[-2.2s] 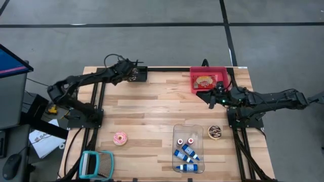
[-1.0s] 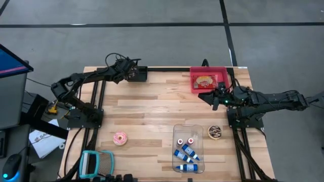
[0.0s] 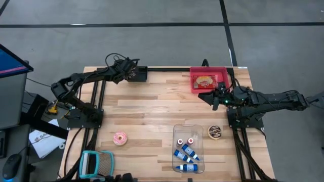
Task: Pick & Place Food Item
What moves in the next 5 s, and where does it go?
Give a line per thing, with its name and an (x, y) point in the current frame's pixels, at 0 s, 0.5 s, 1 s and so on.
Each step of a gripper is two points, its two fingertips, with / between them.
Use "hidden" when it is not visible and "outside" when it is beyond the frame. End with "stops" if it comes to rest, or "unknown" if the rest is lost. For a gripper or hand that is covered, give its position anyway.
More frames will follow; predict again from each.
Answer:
chocolate striped donut: (132, 73) (132, 73) (136, 74) (148, 77) (158, 82) (154, 79) (149, 72) (147, 71) (143, 72) stops
robot's left gripper: (126, 70)/(128, 69) (127, 70)/(130, 69) (130, 68)/(132, 68) (142, 69)/(143, 69) (158, 81)/(158, 81) (156, 81)/(156, 81) (149, 78)/(149, 77) (142, 69)/(142, 69) (139, 75)/(139, 74) (140, 75)/(140, 73) (139, 75)/(140, 71)
robot's right gripper: (198, 96)/(199, 94) (198, 96)/(199, 94) (198, 96)/(199, 94) (198, 95)/(199, 94) (192, 94)/(193, 92) (175, 91)/(177, 88) (175, 88)/(178, 86) (176, 93)/(179, 91) stops

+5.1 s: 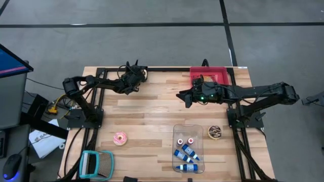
pink frosted donut: (120, 139) (120, 139) (120, 139) (120, 139) (120, 139) (120, 139) (120, 139) (120, 139) (121, 139) (122, 138) (125, 131)
robot's left gripper: (139, 75)/(140, 71) (150, 68)/(151, 65) (139, 125)/(139, 128) (123, 131)/(119, 137) (123, 130)/(118, 136) (123, 129)/(119, 134) (124, 133)/(119, 138) (126, 132)/(121, 137) (125, 132)/(120, 137) (125, 134)/(123, 137) (129, 123)/(128, 125)
robot's right gripper: (176, 95)/(179, 93) (176, 95)/(179, 93) (178, 95)/(180, 93) (180, 93)/(182, 91) (181, 94)/(184, 91) (182, 95)/(185, 93) stops

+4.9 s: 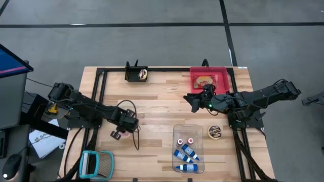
pink frosted donut: (125, 131) hidden (142, 75) (143, 70) (139, 70) (140, 71) (141, 70) (140, 71) (139, 72) (136, 75) (135, 76)
robot's left gripper: (128, 127)/(126, 129) (138, 95)/(137, 98) (139, 74)/(140, 75) (143, 73)/(143, 72) (138, 73)/(138, 71) (141, 75)/(140, 73) (140, 73)/(140, 71) (138, 74)/(138, 72) (138, 76)/(138, 72) (139, 78)/(140, 72) (127, 71)/(129, 68)

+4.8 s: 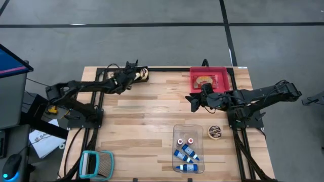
robot's left gripper: (134, 72)/(135, 68) (129, 72)/(130, 71) (139, 72)/(144, 74) (135, 65)/(138, 69) (133, 68)/(136, 74) (134, 70)/(138, 75) (135, 72)/(138, 76) (137, 74)/(138, 76) (136, 74)/(138, 76) (135, 76)/(135, 77) (136, 72)/(136, 72)

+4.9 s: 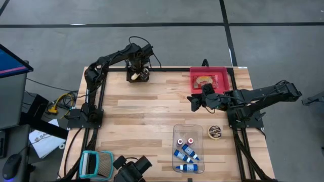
robot's left gripper: (137, 73)/(137, 73) (139, 69)/(139, 69) (140, 70)/(140, 70) (141, 69)/(144, 70) (138, 65)/(141, 66) (148, 74)/(151, 76) (159, 97)/(161, 102) (156, 109)/(158, 116) (158, 121)/(159, 129) (161, 124)/(162, 131) (162, 125)/(163, 133)
robot's right gripper: (187, 97)/(191, 95) (187, 97)/(191, 95) (188, 99)/(192, 96) (188, 100)/(192, 98) (188, 99)/(192, 97) (189, 101)/(192, 99) (210, 116)/(214, 115) (217, 128)/(221, 124) (217, 130)/(220, 123) (214, 132)/(217, 125) (215, 133)/(219, 127)

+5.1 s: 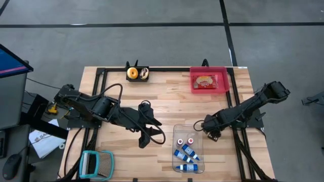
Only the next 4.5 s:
chocolate striped donut: (214, 132) (212, 129) (208, 116) (193, 93) (188, 87) (187, 88) (187, 88) (184, 88) stops
robot's left gripper: (162, 125)/(163, 133) (162, 125)/(163, 133) (156, 115)/(159, 121) (179, 93)/(182, 96) (180, 88)/(183, 90) (179, 88)/(182, 90) (178, 89)/(182, 91) (179, 87)/(182, 89) stops
robot's right gripper: (215, 133)/(219, 127) (213, 130)/(215, 127) (208, 117)/(210, 115) (192, 92)/(195, 90) (186, 86)/(188, 84) (185, 86)/(187, 84) (185, 86)/(187, 84) (181, 87)/(183, 85) stops

